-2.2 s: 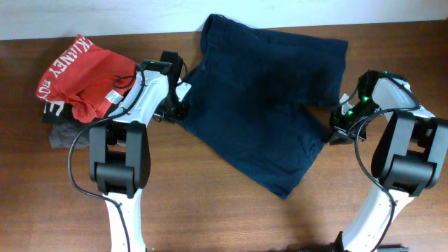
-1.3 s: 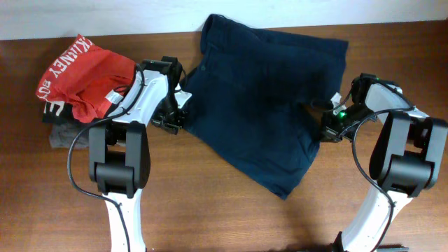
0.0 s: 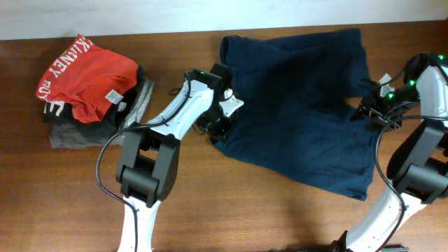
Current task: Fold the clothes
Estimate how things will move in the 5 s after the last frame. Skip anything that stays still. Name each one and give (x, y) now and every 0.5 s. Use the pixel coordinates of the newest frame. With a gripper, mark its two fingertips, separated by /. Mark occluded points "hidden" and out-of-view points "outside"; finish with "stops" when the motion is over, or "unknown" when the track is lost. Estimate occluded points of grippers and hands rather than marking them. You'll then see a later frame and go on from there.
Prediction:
navy blue shorts: (299, 109) (290, 116) (282, 123) (280, 126) (280, 128) stops
robot's left gripper: (224, 140)/(224, 140) (211, 152)/(211, 152) (205, 154)/(205, 154) (176, 149)/(179, 150) (201, 97)/(202, 97) (207, 65)/(207, 65) (216, 34)/(217, 34) (207, 47)/(211, 46) (238, 95)/(239, 95) (223, 111)/(223, 111) (223, 111)/(225, 111)
robot's right gripper: (350, 120)/(362, 127) (303, 108)/(305, 109) (279, 119)/(279, 119) (283, 124)/(283, 124) (283, 127)/(286, 128) (288, 108)/(293, 108) (288, 109)/(293, 109) (297, 103)/(299, 103) (324, 109)/(324, 109) (346, 121)/(346, 121) (330, 50)/(330, 50)

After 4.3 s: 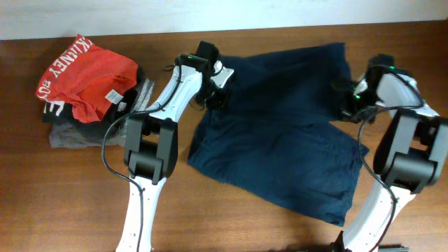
robot's left gripper: (226, 108)/(226, 108) (223, 111)/(223, 111) (224, 111)/(227, 112) (224, 110)/(231, 112) (212, 105)/(220, 106) (176, 55)/(186, 57) (124, 64)/(145, 70) (145, 117)/(166, 121) (176, 157)/(192, 159) (193, 166)/(193, 166) (180, 152)/(180, 152)
robot's right gripper: (343, 120)/(343, 120) (337, 73)/(337, 73) (321, 66)/(322, 66) (345, 76)/(345, 76) (344, 77)/(354, 83) (383, 26)/(406, 32) (381, 63)/(406, 71) (345, 120)/(365, 132) (326, 166)/(345, 179) (327, 182)/(344, 196) (313, 204)/(327, 217)

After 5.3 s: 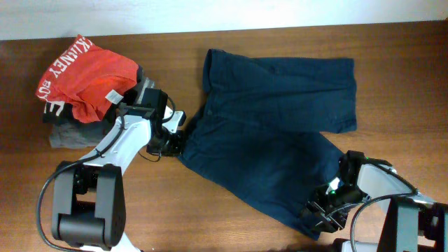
robot's left gripper: (180, 152)/(180, 152) (180, 152)/(180, 152) (182, 157)/(184, 157) (185, 155)/(188, 155) stops
robot's right gripper: (299, 217)/(311, 229) (296, 216)/(313, 230) (305, 192)/(307, 195) (334, 150)/(351, 164) (317, 192)/(339, 210) (309, 200)/(327, 221) (316, 196)/(328, 210) (314, 199)/(332, 217) (313, 203)/(329, 222) (314, 202)/(331, 221) (349, 135)/(349, 135)

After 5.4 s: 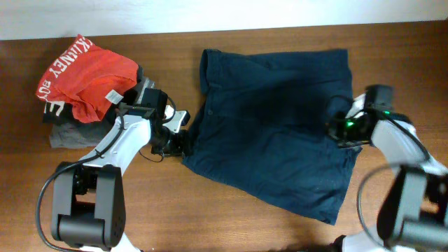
robot's left gripper: (183, 153)/(192, 153) (182, 152)/(195, 151) (183, 151)/(197, 151) (183, 149)/(199, 149) (182, 149)/(200, 149) (182, 149)/(200, 149) (181, 149)/(200, 149) (180, 148)/(202, 148) (180, 154)/(195, 154) (185, 158)/(185, 158) (182, 157)/(186, 157)
robot's right gripper: (325, 133)/(325, 133) (313, 120)/(313, 120) (315, 112)/(315, 112) (318, 130)/(318, 130) (315, 118)/(315, 119) (322, 122)/(323, 122) (313, 153)/(313, 153) (316, 129)/(316, 129) (326, 124)/(336, 130) (324, 163)/(340, 174) (321, 199)/(337, 215)

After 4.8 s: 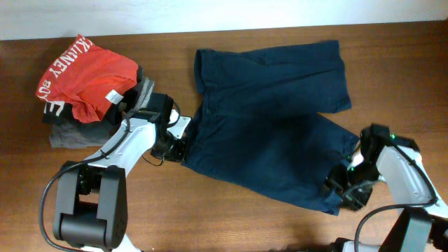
navy blue shorts: (274, 123) (274, 123) (273, 122) (273, 119) (271, 119) (266, 123) (261, 127) (257, 126) (252, 124) (248, 123) (248, 123)
robot's left gripper: (184, 158)/(184, 158) (178, 156)/(192, 158) (178, 162)/(193, 164) (178, 163)/(193, 165) (182, 160)/(193, 162) (186, 166)/(186, 166) (178, 148)/(178, 148) (175, 128)/(175, 128) (169, 110)/(169, 110) (148, 106)/(165, 107) (188, 108)/(192, 109)
robot's right gripper: (321, 194)/(337, 208) (319, 205)/(332, 218) (326, 208)/(326, 208) (329, 201)/(329, 201) (339, 181)/(339, 181) (355, 162)/(356, 162) (384, 137)/(384, 137) (349, 82)/(349, 82) (307, 75)/(307, 75) (304, 80)/(319, 86) (308, 113)/(311, 114)

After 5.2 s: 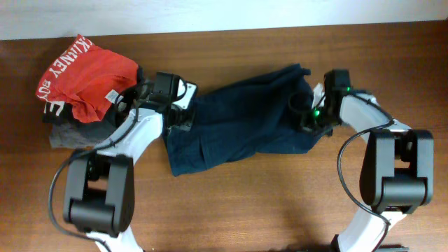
navy blue shorts: (248, 123) (246, 127) (260, 132) (270, 136) (270, 136) (270, 137) (270, 137) (270, 137) (267, 138) stops
robot's left gripper: (186, 115)/(187, 116) (169, 119)/(170, 119) (176, 88)/(181, 89) (246, 103)/(246, 103) (239, 110)/(239, 110) (218, 76)/(220, 77) (212, 121)/(213, 121) (206, 153)/(207, 153) (201, 153)/(201, 153) (201, 118)/(201, 118) (202, 117)/(202, 117)
robot's right gripper: (299, 128)/(299, 128) (312, 147)/(312, 147) (328, 143)/(334, 147) (308, 135)/(308, 135) (311, 172)/(311, 172) (316, 173)/(316, 173) (300, 127)/(300, 127) (291, 137)/(291, 137) (340, 137)/(340, 137) (319, 112)/(319, 112) (322, 117)/(322, 117)

